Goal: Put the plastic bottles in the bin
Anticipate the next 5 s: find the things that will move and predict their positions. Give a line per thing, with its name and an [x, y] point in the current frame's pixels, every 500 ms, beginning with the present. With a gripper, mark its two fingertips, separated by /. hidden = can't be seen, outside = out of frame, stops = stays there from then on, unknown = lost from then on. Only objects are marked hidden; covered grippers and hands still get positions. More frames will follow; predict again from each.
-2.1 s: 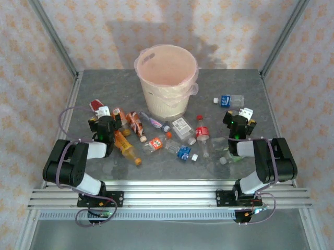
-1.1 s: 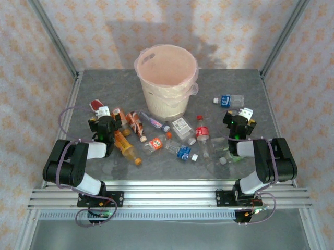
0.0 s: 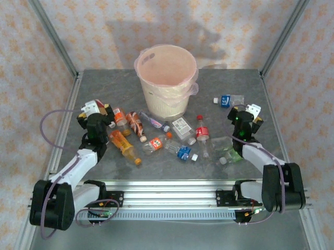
clear bottle with green band and wide translucent cap: hidden [95, 130] [95, 130] [95, 130] [95, 130] [94, 131] [91, 128] [93, 105] [120, 63] [154, 44] [169, 51]
robot's left gripper: [85, 113]/[104, 106] [75, 118]/[93, 106] [83, 131]/[100, 121] [86, 132]/[102, 122] [86, 136]/[101, 126] [86, 138]/[98, 128] [88, 136]/[96, 129] [81, 114]/[89, 106] [113, 53]/[123, 48] [154, 34]/[164, 33] [165, 46]/[175, 48]
robot's right gripper: [238, 109]/[256, 117] [242, 109]/[259, 120] [239, 113]/[256, 124] [239, 112]/[257, 123] [239, 112]/[256, 123] [238, 112]/[256, 122] [238, 112]/[256, 122] [238, 111]/[256, 123] [238, 109]/[255, 121] [237, 109]/[254, 122] [237, 102]/[253, 115]

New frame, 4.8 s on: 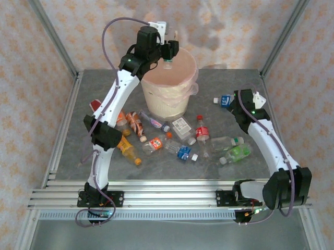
clear bottle with green band and wide translucent cap: [169, 48] [168, 55] [168, 62] hidden hidden hidden hidden hidden hidden hidden hidden
clear bottle with blue label: [230, 101] [230, 101] [230, 101] [230, 102] [229, 103] [229, 105] [230, 105] [224, 91] [211, 74] [199, 52] [181, 56]
robot's left gripper: [164, 42]/[175, 43] [162, 50]/[172, 53] [161, 58]/[171, 61] [158, 58]/[173, 62] [155, 57]/[174, 61] [146, 49]/[166, 51] [117, 55]/[140, 54] [75, 91]/[95, 79] [71, 103]/[89, 89] [74, 107]/[91, 93] [76, 108]/[92, 95]
robot's right gripper: [237, 107]/[253, 119] [235, 96]/[249, 109] [231, 96]/[242, 109] [229, 90]/[239, 104] [229, 94]/[237, 108] [227, 98]/[236, 111] [227, 100]/[233, 106] [225, 82]/[232, 88] [207, 72]/[217, 76] [198, 36]/[210, 39] [171, 47]/[183, 47]

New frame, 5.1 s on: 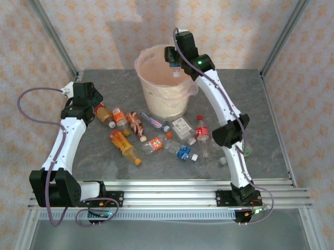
red and gold bottle with white cap: [102, 113] [102, 113] [102, 113] [102, 113] [102, 113] [102, 113] [100, 109] [101, 89] [124, 61] [160, 54] [175, 62]
robot's left gripper: [76, 108]/[92, 95] [75, 111]/[91, 97] [81, 116]/[95, 104] [87, 119]/[101, 108] [92, 116]/[105, 105] [94, 118]/[106, 108] [95, 116]/[103, 109] [83, 89]/[92, 81] [112, 54]/[125, 50] [161, 44]/[175, 46] [169, 51]/[181, 55]
robot's right gripper: [168, 52]/[179, 51] [162, 65]/[172, 64] [159, 71]/[173, 69] [159, 71]/[176, 68] [167, 57]/[187, 56] [181, 63]/[203, 64] [209, 80]/[232, 86] [228, 102]/[249, 112] [234, 122]/[253, 135] [237, 135]/[255, 148] [241, 142]/[257, 157]

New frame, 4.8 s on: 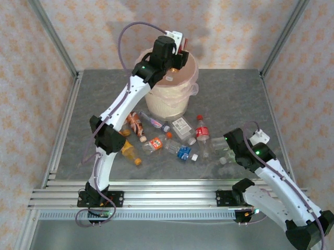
red and gold bottle with white cap: [176, 59] [174, 67] [172, 82] [171, 90] stops
bottle with lime green label: [236, 154] [236, 154] [236, 154] [236, 154] [236, 154] [236, 154] [237, 155] [238, 155] [240, 153] [245, 147] [247, 128]
robot's left gripper: [170, 48]/[183, 52] [167, 54]/[179, 59] [158, 61]/[174, 67] [157, 61]/[176, 68] [145, 50]/[167, 54] [130, 72]/[152, 72] [111, 82]/[134, 78] [103, 86]/[127, 81] [100, 88]/[123, 83] [98, 93]/[120, 87] [96, 106]/[118, 99]
robot's right gripper: [239, 140]/[255, 154] [243, 143]/[259, 160] [244, 146]/[259, 162] [242, 148]/[256, 163] [235, 148]/[248, 163] [233, 146]/[246, 160] [235, 149]/[245, 161] [235, 148]/[245, 161] [238, 150]/[245, 159] [246, 143]/[252, 151] [246, 123]/[253, 129]

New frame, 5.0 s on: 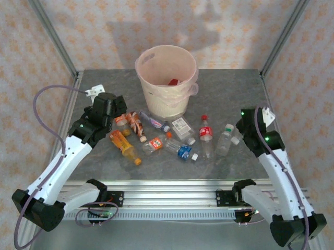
bottle with lime green label: [247, 128] [220, 84] [184, 48] [176, 61] [169, 74] [162, 86] stops
robot's left gripper: [96, 106]/[117, 99] [95, 119]/[116, 111] [95, 127]/[114, 118] [98, 130]/[116, 120] [98, 130]/[116, 120] [98, 130]/[117, 121] [98, 126]/[117, 117] [96, 123]/[114, 113] [95, 125]/[113, 114] [105, 146]/[120, 134] [112, 150]/[127, 138]
robot's right gripper: [245, 122]/[253, 128] [218, 79]/[227, 82] [181, 45]/[191, 47] [162, 58]/[171, 58] [160, 68]/[168, 67] [156, 71]/[172, 69] [158, 64]/[177, 62] [182, 63]/[205, 63] [206, 97]/[228, 100] [218, 107]/[240, 112] [218, 111]/[240, 118]

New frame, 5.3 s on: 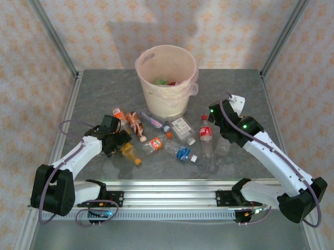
orange juice bottle with yellow cap: [124, 146] [121, 148] [119, 147] [119, 129] [120, 100] [122, 71] [139, 46] [156, 44] [166, 53] [171, 60] [170, 64]
robot's left gripper: [114, 150]/[127, 140] [112, 152]/[123, 143] [115, 148]/[121, 143] [108, 137]/[114, 132] [97, 109]/[104, 104] [101, 69]/[108, 63] [133, 36]/[141, 32] [150, 35]/[158, 34] [162, 45]/[171, 45] [163, 49]/[176, 50] [163, 51]/[176, 52]
robot's right gripper: [218, 112]/[239, 118] [217, 112]/[239, 118] [217, 112]/[238, 119] [218, 112]/[239, 119] [218, 112]/[239, 120] [221, 113]/[241, 121] [225, 115]/[245, 124] [235, 119]/[254, 131] [234, 128]/[251, 141] [228, 130]/[245, 142] [226, 129]/[243, 141]

